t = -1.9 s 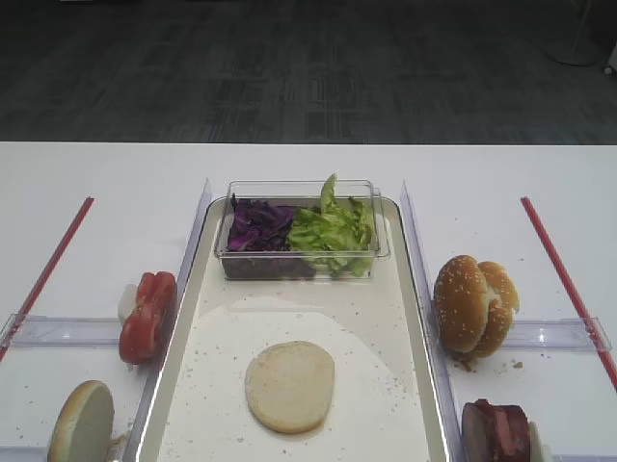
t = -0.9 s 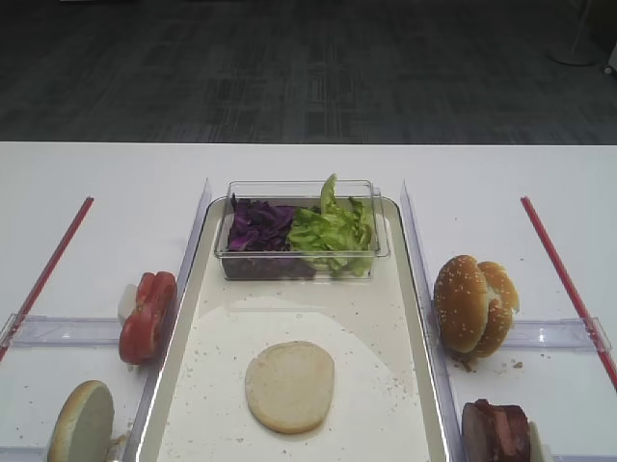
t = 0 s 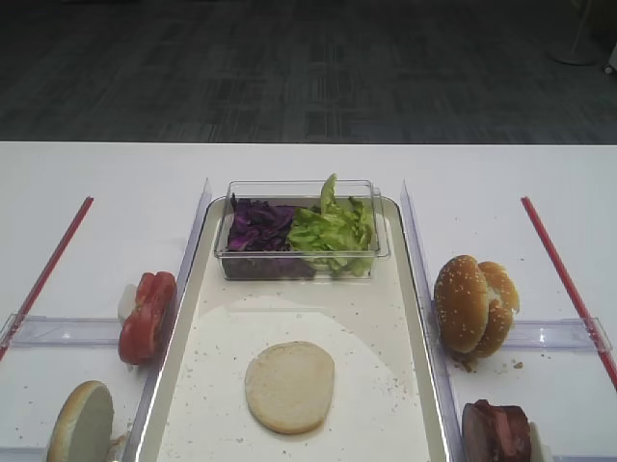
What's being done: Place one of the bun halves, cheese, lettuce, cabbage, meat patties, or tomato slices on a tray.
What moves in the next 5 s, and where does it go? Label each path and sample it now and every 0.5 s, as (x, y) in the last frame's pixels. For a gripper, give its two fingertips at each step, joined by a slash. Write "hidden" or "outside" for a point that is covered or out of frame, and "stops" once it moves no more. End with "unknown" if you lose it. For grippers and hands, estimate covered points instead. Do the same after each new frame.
robot's right gripper: outside outside (615, 280)/outside (572, 226)/outside (562, 223)/outside (518, 213)/(575, 222) (401, 193)/(456, 192) (333, 220)/(387, 212) (335, 242)/(382, 232) (341, 237)/(376, 228) (347, 234)/(378, 226)

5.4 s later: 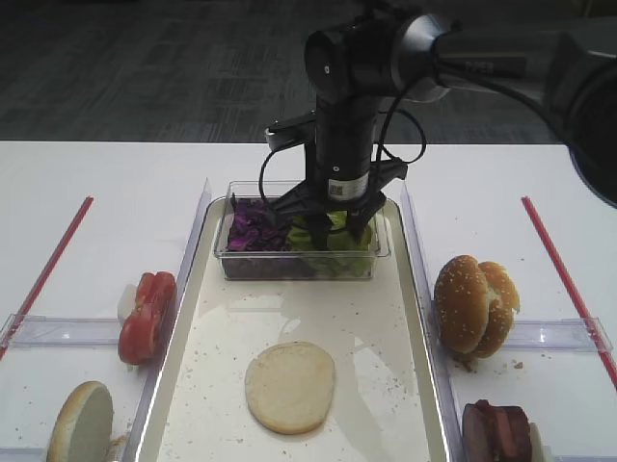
green lettuce leaf: (318, 234) (319, 237) (316, 229) (314, 212) (313, 193) (311, 186) (310, 173) (329, 171) (371, 225) (383, 272) (357, 298)
robot's right gripper: (346, 247)/(376, 239) (357, 256)/(369, 253) (360, 233)/(364, 232) (353, 195)/(357, 195) (356, 165)/(360, 164) (354, 159)/(358, 158) (353, 157)/(357, 156) (370, 145)/(374, 144) (422, 205)/(427, 204) (414, 261)/(419, 260) (403, 265)/(409, 264)

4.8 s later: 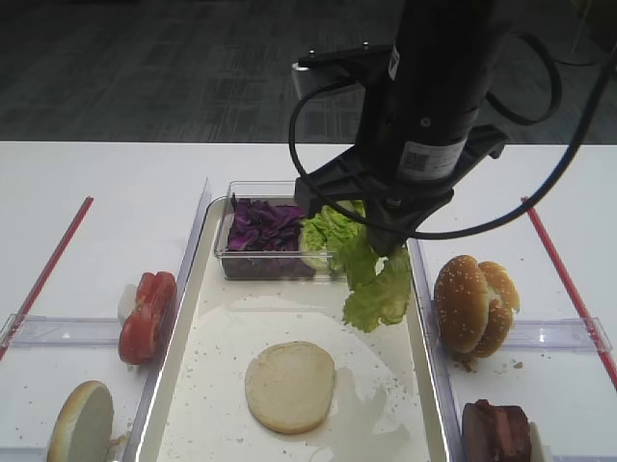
green lettuce leaf: (375, 283) (338, 316) (301, 372) (278, 362) (283, 360) (284, 365) (283, 378) (282, 396) (277, 401) stops
robot's right gripper: (413, 262)/(418, 261) (374, 287)/(379, 285) (321, 346)/(326, 343) (302, 333)/(307, 331) (315, 330)/(320, 327) (311, 329)/(317, 327) (309, 346)/(314, 343) (301, 351)/(321, 341) (277, 367)/(342, 333) (277, 367)/(341, 334) (284, 320)/(348, 295)

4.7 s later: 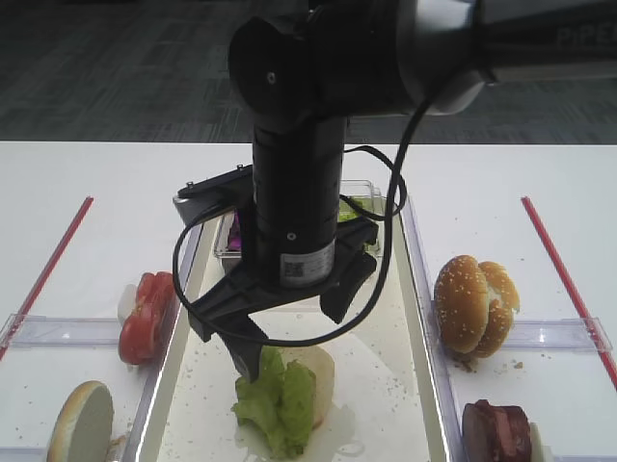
robot's right gripper: (278, 367)/(342, 333) (291, 284)/(353, 265) (328, 249)/(389, 239) (462, 205)/(523, 208) (571, 195)/outside (575, 225)/outside outside outside outside stops

